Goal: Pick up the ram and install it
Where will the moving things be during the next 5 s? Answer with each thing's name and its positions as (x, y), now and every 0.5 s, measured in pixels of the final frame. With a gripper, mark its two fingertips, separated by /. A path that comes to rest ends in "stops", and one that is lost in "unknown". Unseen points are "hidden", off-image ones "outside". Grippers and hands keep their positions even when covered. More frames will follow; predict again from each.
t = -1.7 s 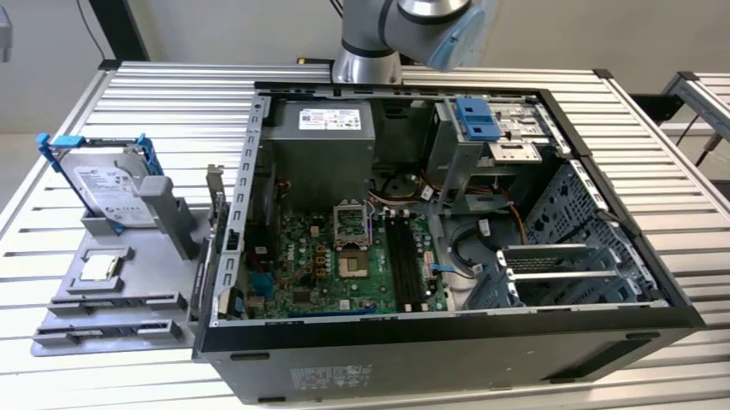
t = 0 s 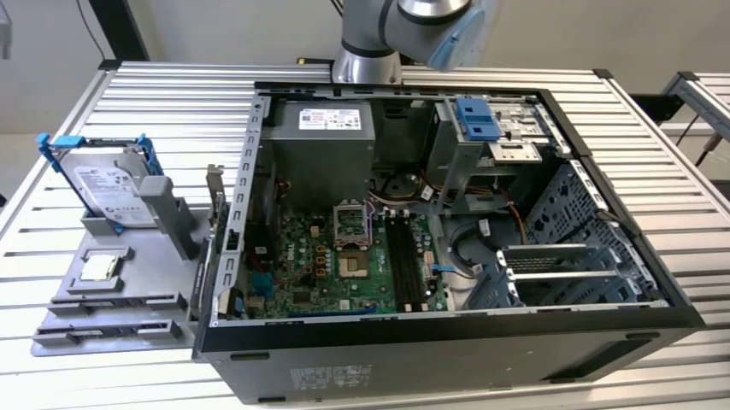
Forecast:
black robot gripper: outside outside outside outside (21, 215)/(0, 256) (28, 220)/(8, 261) (35, 225)/(15, 266) (42, 230)/(23, 271) (47, 235)/(29, 276) (51, 239)/(33, 279) (54, 244)/(37, 283)

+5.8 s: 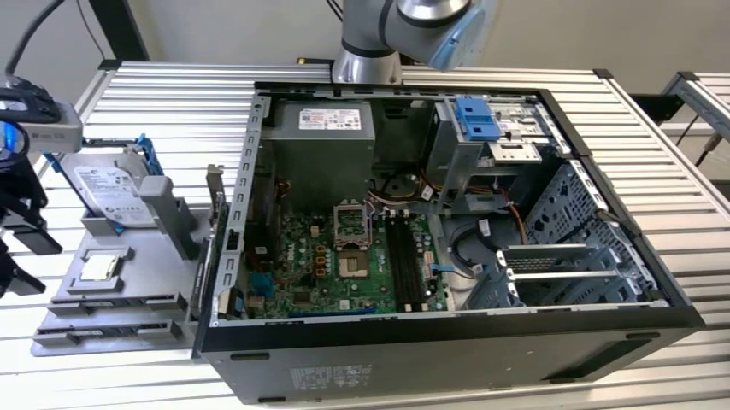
black robot gripper: (60, 251)/(43, 289) (64, 256)/(48, 295) (68, 262)/(52, 301) (71, 268)/(56, 306) (75, 272)/(61, 311) (79, 276)/(66, 315) (82, 281)/(69, 319) (84, 284)/(71, 323) (87, 290)/(75, 329) (90, 295)/(78, 333) (94, 300)/(83, 337)

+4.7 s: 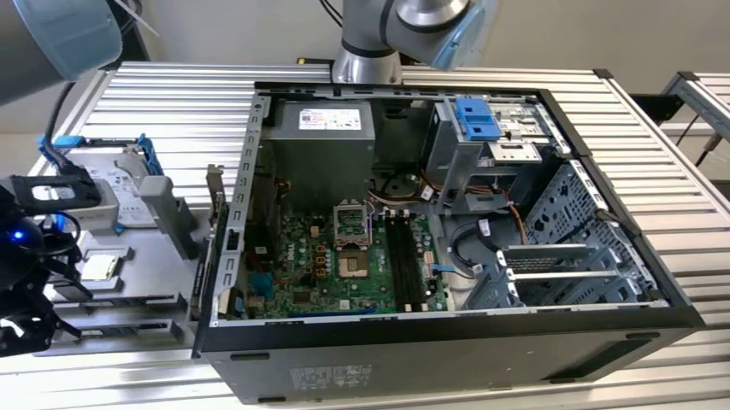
black robot gripper: (91, 297)/(80, 335) (95, 302)/(84, 339) (99, 306)/(89, 343) (103, 311)/(94, 347) (105, 312)/(95, 348) (107, 313)/(97, 349) (106, 319)/(98, 344) (104, 324)/(100, 339) (103, 327)/(101, 334) (100, 325)/(97, 331) (94, 320)/(92, 328)

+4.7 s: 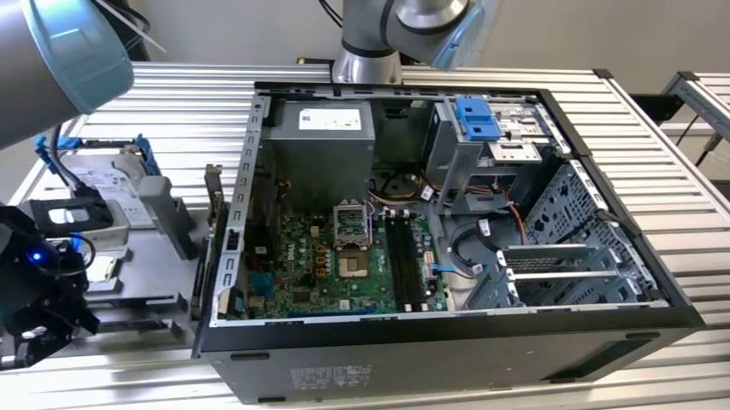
RAM stick: (98, 327) (92, 322) (87, 317) (83, 313) (78, 309) (72, 304) (65, 295) (58, 287) (51, 280) (45, 274) (39, 269)
black robot gripper: (98, 323)/(96, 330) (92, 318)/(89, 326) (86, 314)/(84, 321) (82, 309)/(80, 317) (76, 305)/(74, 313) (70, 300)/(67, 308) (59, 292)/(56, 300) (49, 283)/(45, 291) (40, 276)/(36, 285) (32, 270)/(29, 279) (24, 264)/(21, 273)

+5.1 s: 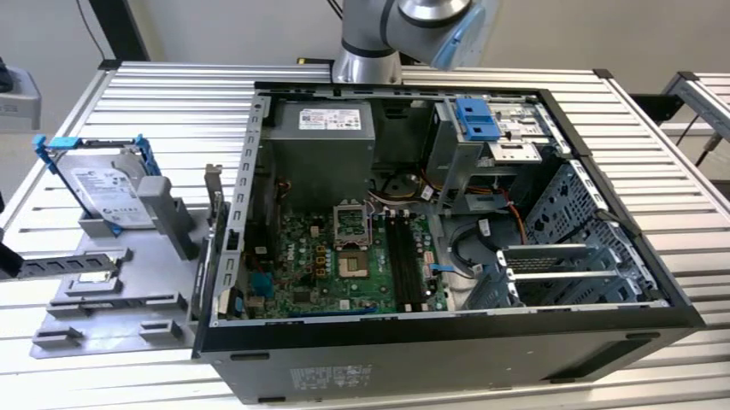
RAM stick: (38, 268) (32, 263) (27, 259) (22, 255) (17, 251) (12, 248) (8, 243) (3, 238) stops
black robot gripper: (23, 263)/(19, 272) (17, 259)/(13, 268) (11, 254)/(6, 264) (7, 252)/(2, 262) outside outside outside outside outside outside outside

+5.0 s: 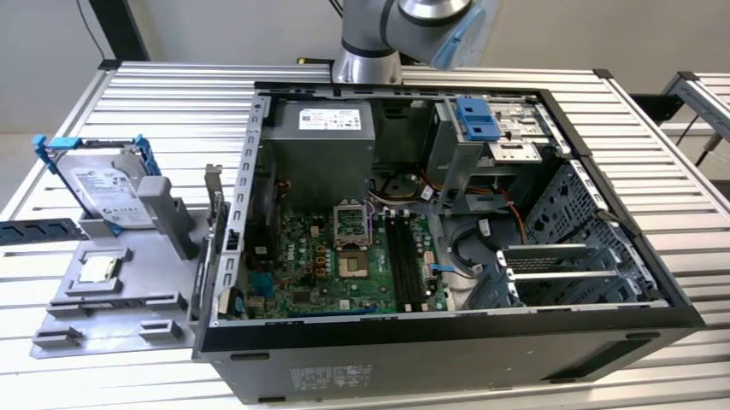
RAM stick: (1, 233) (21, 232) (40, 230) (52, 225) (60, 223) (66, 223) (71, 222) (84, 222) (110, 222) (136, 221) (162, 221)
black robot gripper: outside outside (26, 226)/(22, 236) (39, 221)/(34, 231) (47, 218)/(43, 229) (54, 218)/(49, 228) (60, 218)/(55, 228) (76, 217)/(72, 227) (106, 216)/(102, 227) (136, 215)/(132, 226) (166, 214)/(163, 225)

